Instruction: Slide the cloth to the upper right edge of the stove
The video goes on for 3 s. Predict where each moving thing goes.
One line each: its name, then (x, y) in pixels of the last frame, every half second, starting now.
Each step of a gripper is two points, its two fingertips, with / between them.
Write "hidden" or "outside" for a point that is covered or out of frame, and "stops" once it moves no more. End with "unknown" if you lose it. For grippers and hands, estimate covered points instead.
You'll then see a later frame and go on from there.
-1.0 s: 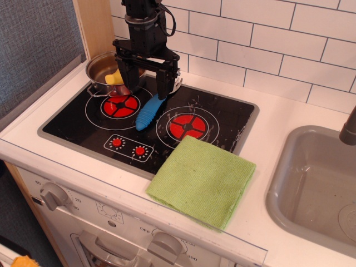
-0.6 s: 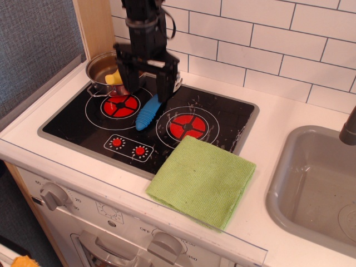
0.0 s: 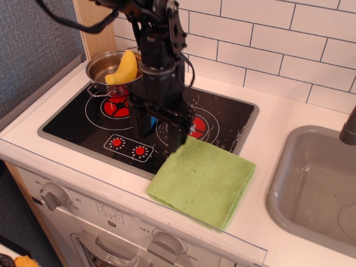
green cloth: (202, 181) (202, 181) (202, 181) (209, 163) (216, 145) (220, 120) (221, 115)
black robot gripper: (142, 136)/(174, 151) (156, 152)/(188, 173) (172, 161)/(205, 184) (182, 146)/(215, 165) (192, 131)/(225, 147) (195, 109)/(227, 123) (196, 105)/(229, 116)

